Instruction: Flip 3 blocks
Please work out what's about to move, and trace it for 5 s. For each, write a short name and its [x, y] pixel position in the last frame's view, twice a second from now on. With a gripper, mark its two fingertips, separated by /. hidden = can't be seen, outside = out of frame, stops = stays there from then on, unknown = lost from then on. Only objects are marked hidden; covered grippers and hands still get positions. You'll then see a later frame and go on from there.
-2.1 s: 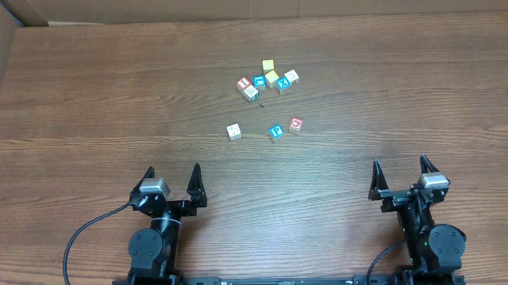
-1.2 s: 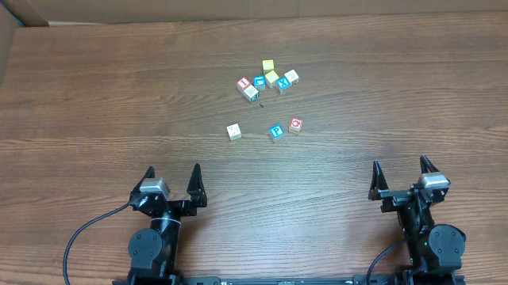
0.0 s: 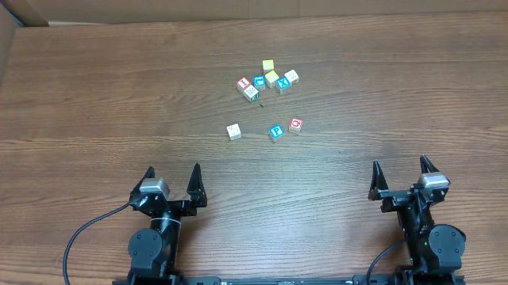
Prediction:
robot's right gripper: [376, 162]/[420, 157] [376, 162]/[420, 157] [376, 162]/[420, 157] [376, 162]/[420, 157] [376, 162]/[420, 157] [376, 162]/[420, 157] [376, 162]/[420, 157] [386, 159]/[432, 151] [409, 96]/[462, 98] [368, 75]/[409, 83] [366, 73]/[407, 80]

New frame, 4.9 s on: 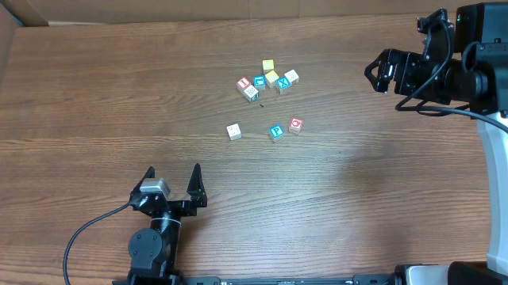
robot's left gripper: [154, 169]/[193, 166] [154, 169]/[193, 166] [154, 169]/[193, 166] [156, 166]/[196, 165] [127, 162]/[178, 163] [160, 140]/[199, 140] [181, 145]/[217, 139] [211, 137]/[248, 131] [221, 128]/[246, 122] [228, 127]/[249, 124] [226, 134]/[246, 130]

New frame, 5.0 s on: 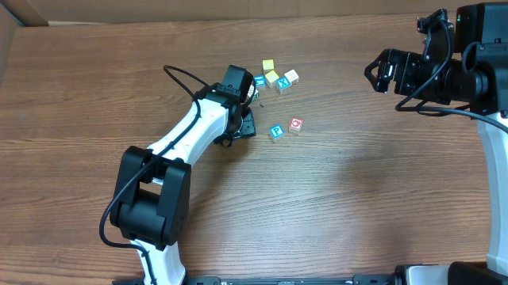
white picture block: hidden hidden hidden hidden hidden hidden hidden [238, 160] [227, 179] stops
robot's left gripper: [226, 134]/[246, 130] [225, 135]/[243, 132] [229, 130]/[240, 128] [229, 130]/[241, 127] [229, 130]/[241, 127] [233, 129]/[237, 128] [231, 123]/[234, 123] [235, 155]/[241, 154] [224, 145]/[254, 140] [177, 132]/[210, 118] [153, 134]/[188, 116]

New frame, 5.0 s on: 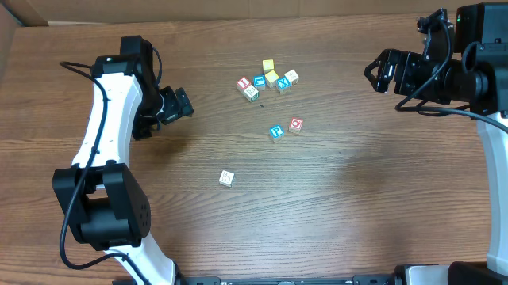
white picture block: [227, 179] [227, 179] [227, 179] [227, 179] [227, 179] [227, 179] [227, 179] hidden hidden [267, 207] [267, 207]
robot's right gripper: [366, 73]/[406, 80] [366, 73]/[406, 80] [366, 72]/[407, 80] [364, 63]/[391, 68] [288, 121]/[304, 125] [228, 166]/[249, 169] [220, 174]/[238, 176] [239, 178]/[248, 179] [235, 181]/[260, 178] [236, 184]/[267, 181] [258, 204]/[282, 201]

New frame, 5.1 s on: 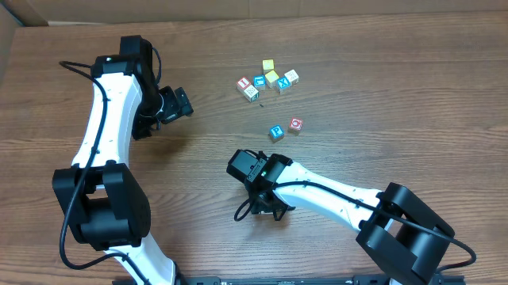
robot's right gripper: [261, 205]/[279, 203] [249, 193]/[261, 192] [241, 176]/[252, 176] [246, 184]/[270, 179] [248, 207]/[270, 195] [252, 211]/[269, 202] [257, 211]/[267, 206] [246, 197]/[255, 195] [233, 181]/[248, 178] [228, 174]/[255, 169] [222, 167]/[243, 162]

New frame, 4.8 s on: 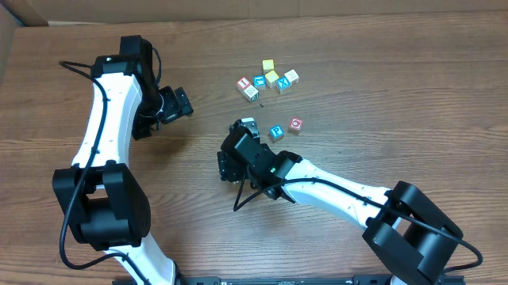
blue letter P block: [276, 133] [276, 133] [276, 133] hidden [276, 133] hidden hidden hidden [254, 186] stops
robot's right gripper: [221, 160]/[248, 155] [223, 179]/[241, 174] [222, 185]/[240, 181] [248, 135]/[271, 134] [271, 119]/[296, 119] [264, 135]/[281, 131] [270, 149]/[280, 147] [267, 153]/[278, 152] [258, 175]/[284, 172] [267, 185]/[269, 184] [265, 204]/[265, 204]

